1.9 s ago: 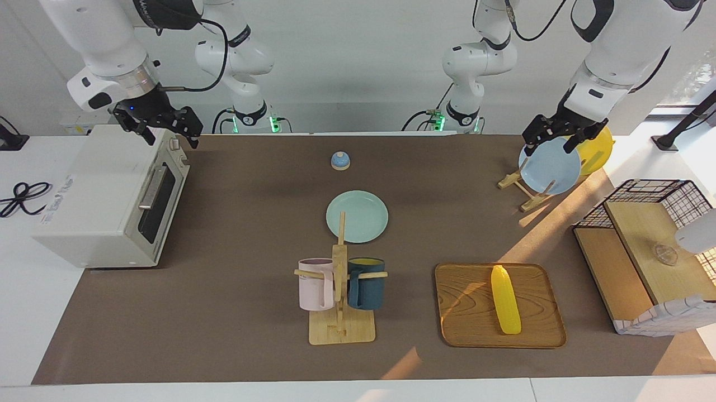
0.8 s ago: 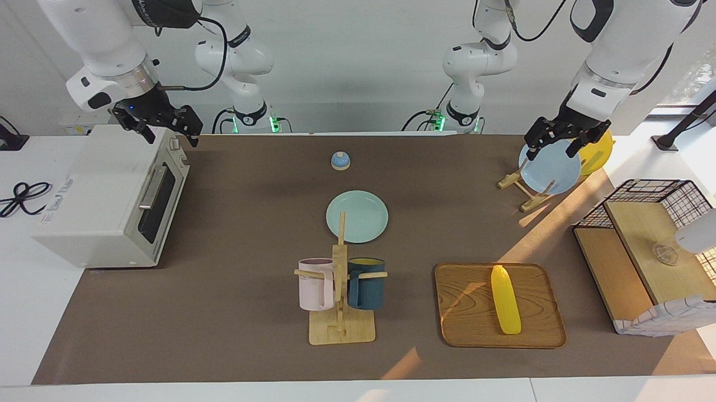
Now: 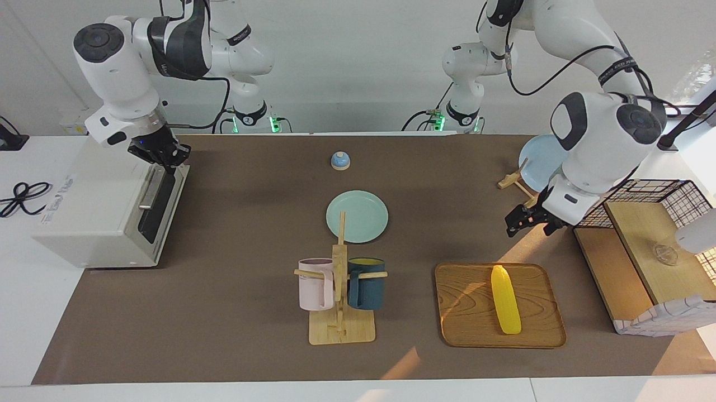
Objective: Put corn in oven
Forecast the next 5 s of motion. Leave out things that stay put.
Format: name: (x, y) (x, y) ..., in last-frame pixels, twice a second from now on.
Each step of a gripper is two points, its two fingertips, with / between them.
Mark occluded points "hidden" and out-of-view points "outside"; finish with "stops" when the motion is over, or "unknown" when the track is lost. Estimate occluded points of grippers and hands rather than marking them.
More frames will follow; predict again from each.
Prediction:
yellow corn cob: (506, 299) (506, 299) (506, 299) (504, 297) (491, 257) (411, 220) (365, 214) (362, 216) stops
oven door with glass window: (160, 205) (160, 205) (161, 206) (174, 211) (189, 218) (196, 220) stops
robot's left gripper: (513, 234)/(547, 232) (501, 293)/(534, 295) (493, 298)/(525, 303) (496, 300)/(516, 303) (489, 263)/(510, 265) (398, 222)/(418, 222) (353, 215)/(371, 216) (350, 218)/(373, 220) (384, 216)/(416, 215) (484, 215)/(519, 212) (519, 184)/(555, 181)
robot's right gripper: (171, 171)/(172, 172) (156, 184)/(156, 184) (155, 186)/(156, 186) (195, 196)/(195, 196) (223, 215)/(223, 215) (228, 222)/(229, 222) (236, 222)/(238, 222) (221, 211)/(248, 212) (227, 208)/(260, 208) (311, 195)/(344, 197) (375, 206)/(405, 211)

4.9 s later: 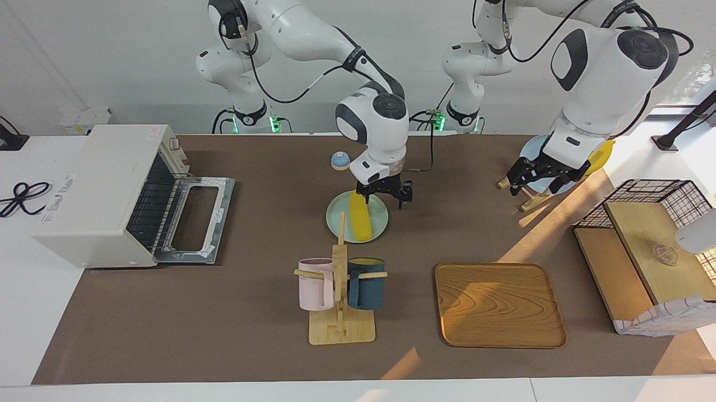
yellow corn cob: (359, 216) (359, 216) (346, 210) (307, 214) (235, 214) (190, 210) (168, 207) (153, 204) stops
light green plate: (357, 217) (357, 217) (350, 214) (313, 218) (240, 217) (194, 212) (173, 209) (157, 206) stops
robot's left gripper: (516, 193)/(552, 190) (520, 173)/(557, 170) (524, 149)/(561, 145) stops
robot's right gripper: (368, 203)/(398, 208) (377, 212)/(400, 216) (382, 216)/(385, 216) (351, 214)/(352, 214) (252, 219)/(253, 219) (231, 208)/(232, 208) (199, 205)/(200, 205) (184, 202)/(192, 202) (185, 203)/(203, 204) (237, 219)/(242, 219) (234, 220)/(235, 220)

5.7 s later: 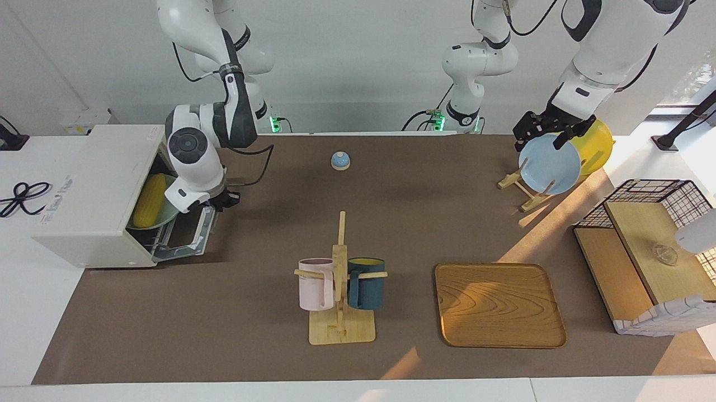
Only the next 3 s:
oven door with glass window: (189, 217) (162, 207) stops
robot's right gripper: (218, 209)/(219, 209) (160, 184)/(167, 184) (175, 169)/(209, 168) (165, 169)/(204, 169) (165, 151)/(205, 152) (158, 142)/(198, 142) (157, 142)/(196, 142)

